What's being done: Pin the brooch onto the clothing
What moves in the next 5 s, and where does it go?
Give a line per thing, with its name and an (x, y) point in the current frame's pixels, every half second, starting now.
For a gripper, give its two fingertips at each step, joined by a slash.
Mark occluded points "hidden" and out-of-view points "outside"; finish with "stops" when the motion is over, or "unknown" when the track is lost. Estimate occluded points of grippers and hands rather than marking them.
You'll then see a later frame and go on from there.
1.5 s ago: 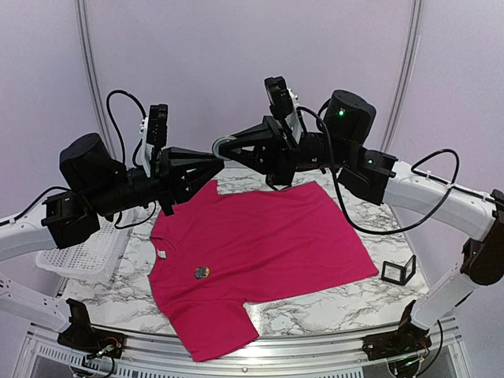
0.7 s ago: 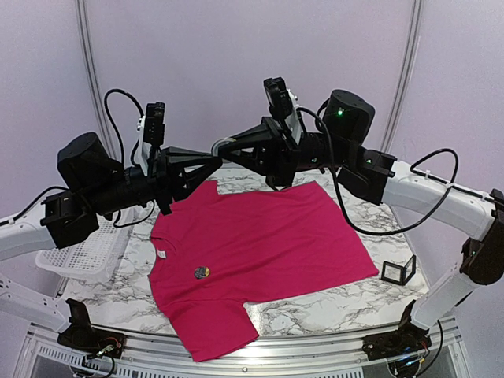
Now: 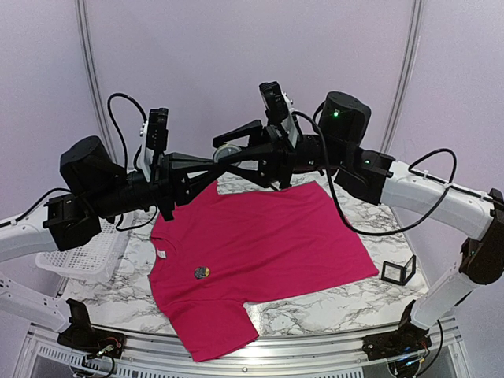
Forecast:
round yellow brooch with silver back: (228, 156) (223, 153) (219, 150) (218, 152) (219, 159) (222, 163) (226, 161) stops
robot's left gripper: (224, 166)/(224, 166) (216, 161)/(216, 161) (215, 159)/(215, 159) (216, 164)/(216, 164) (215, 162)/(218, 168) (227, 164)/(233, 175) (228, 159)/(233, 169) (229, 161)/(231, 165) (225, 157)/(229, 162) (227, 160)/(228, 160) (220, 157)/(225, 162)
robot's right gripper: (219, 164)/(215, 145) (238, 176)/(235, 151) (230, 157)/(229, 145) (226, 150)/(226, 146) (224, 153)/(224, 152) (231, 159)/(231, 159) stops

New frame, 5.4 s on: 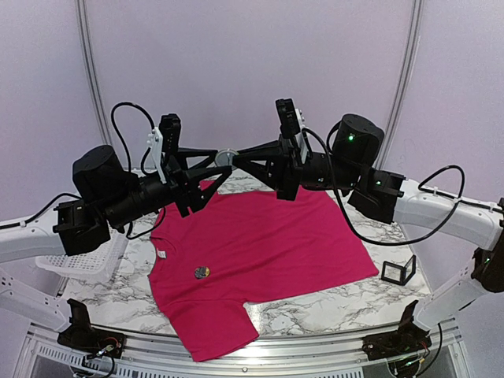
round yellow brooch with silver back: (228, 160) (228, 157) (229, 156) (229, 156) (230, 163) (232, 176) (234, 179) (236, 182) (236, 182) (235, 181) (233, 176)
robot's left gripper: (217, 154)/(230, 169) (223, 153)/(231, 162) (225, 155)/(230, 160) (222, 154)/(227, 158) (218, 155)/(228, 167) (225, 174)/(228, 186) (227, 183)/(227, 183) (229, 186)/(229, 186) stops
robot's right gripper: (234, 159)/(234, 159) (234, 158)/(234, 158) (235, 157)/(235, 157) (235, 158)/(235, 158) (235, 161)/(235, 161) (240, 176)/(240, 176) (241, 177)/(241, 176) (241, 183)/(238, 170) (235, 187)/(233, 176) (232, 184)/(231, 181) (229, 188)/(227, 183)

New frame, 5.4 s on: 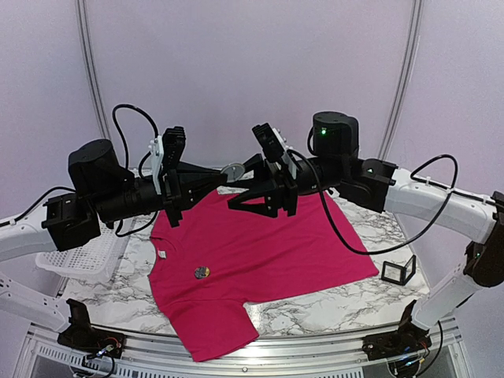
round yellow brooch with silver back: (232, 172) (229, 169) (230, 173) (230, 173) (228, 185) (229, 190) (223, 192) (215, 201) (212, 229) (216, 228) (219, 229)
robot's left gripper: (225, 177)/(225, 177) (221, 174)/(221, 174) (222, 178)/(222, 178) (223, 179)/(223, 179) (221, 192)/(221, 192) (223, 195)/(223, 195) (221, 186)/(223, 193) (175, 223)/(189, 230) (166, 247)/(179, 249) (166, 242)/(182, 244) (204, 263)/(212, 275)
robot's right gripper: (229, 205)/(223, 185) (235, 187)/(234, 176) (241, 175)/(240, 167) (236, 176)/(236, 175) (237, 185)/(237, 183) (236, 188)/(235, 182) (233, 185)/(233, 185) (218, 208)/(218, 207) (215, 240)/(215, 240) (218, 229)/(218, 229) (222, 231)/(222, 231)

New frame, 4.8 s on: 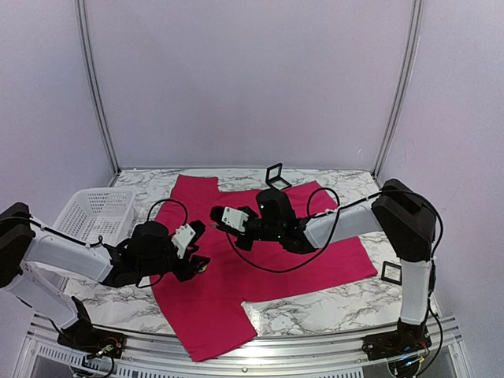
round yellow brooch with silver back: (217, 226) (224, 235) (229, 248) (224, 256) (225, 269) (222, 271) stops
robot's left gripper: (197, 248)/(208, 260) (212, 270)/(219, 283) (212, 273)/(217, 284) (215, 277)/(215, 277) (215, 277)/(215, 277) (215, 276)/(215, 276) (214, 276)/(214, 276) (214, 278)/(214, 278) (209, 268)/(212, 274) (211, 269)/(213, 274) (214, 276)/(214, 276)
robot's right gripper: (219, 228)/(219, 227) (228, 237)/(228, 237) (231, 251)/(231, 251) (226, 252)/(226, 252) (229, 264)/(229, 264) (226, 267)/(226, 266) (225, 275)/(225, 275) (222, 274)/(222, 274) stops

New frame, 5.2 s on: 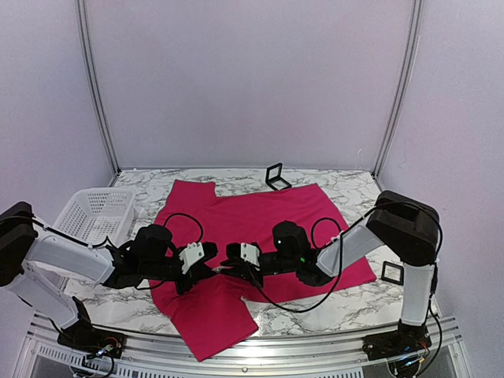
round yellow brooch with silver back: (220, 269) (218, 267) (217, 266) (216, 263) (216, 263) (216, 262) (216, 262) (214, 262) (213, 260) (216, 259) (215, 271)
robot's right gripper: (223, 272)/(223, 265) (231, 277)/(231, 275) (233, 277)/(233, 267) (230, 268)/(228, 252) (223, 273)/(221, 263) (220, 272)/(218, 265) (217, 269)/(216, 266) (215, 267)/(215, 267) (215, 264)/(215, 263) (218, 262)/(218, 262) (230, 264)/(230, 255)

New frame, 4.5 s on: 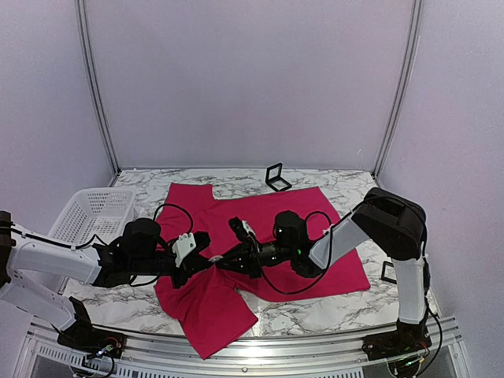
round yellow brooch with silver back: (216, 259) (215, 272) hidden (219, 291) (219, 283) (219, 276) (219, 276) (220, 278) (223, 280) stops
round dark blue brooch: hidden hidden hidden (200, 282) (199, 273) (198, 265) (199, 265) (199, 266) stops
robot's left gripper: (211, 265)/(211, 265) (210, 275)/(210, 275) (207, 274)/(211, 298) (181, 233)/(200, 264) (173, 214)/(191, 219) (175, 197)/(193, 201) (168, 188)/(189, 194) (157, 208)/(179, 213) (157, 206)/(180, 211) (145, 204)/(170, 206) (145, 245)/(171, 246)
robot's right gripper: (218, 262)/(218, 262) (231, 261)/(231, 253) (258, 241)/(265, 230) (300, 208)/(307, 206) (329, 229)/(329, 229) (330, 217)/(330, 217) (278, 224)/(278, 224) (240, 330)/(240, 330) (246, 324)/(246, 324) (340, 200)/(341, 200) (337, 218)/(343, 218)

